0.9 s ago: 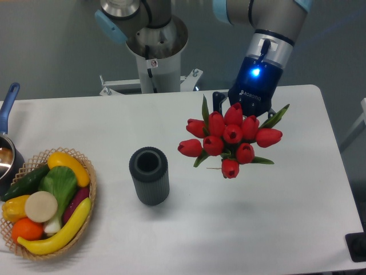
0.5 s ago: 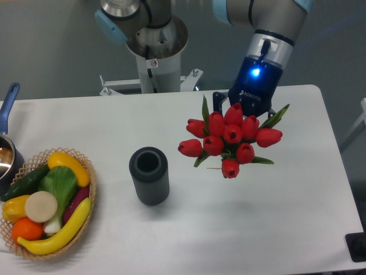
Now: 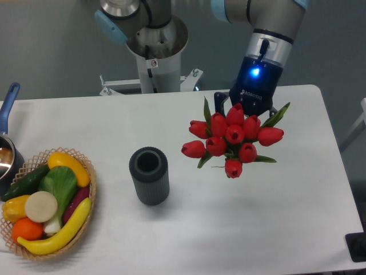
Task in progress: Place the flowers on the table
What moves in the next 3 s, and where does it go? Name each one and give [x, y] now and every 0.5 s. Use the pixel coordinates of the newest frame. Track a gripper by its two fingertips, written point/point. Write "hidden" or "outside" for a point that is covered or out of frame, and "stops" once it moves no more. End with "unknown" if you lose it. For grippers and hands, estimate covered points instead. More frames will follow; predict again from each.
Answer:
red tulip bouquet: [233, 139] [234, 148] [234, 158] [231, 188] [228, 210] stops
black two-finger gripper: [236, 127]/[247, 130] [237, 134]/[249, 137] [238, 141]/[250, 144] [242, 155]/[254, 160] [241, 171]/[255, 178] [241, 175]/[264, 189] [242, 174]/[274, 194]

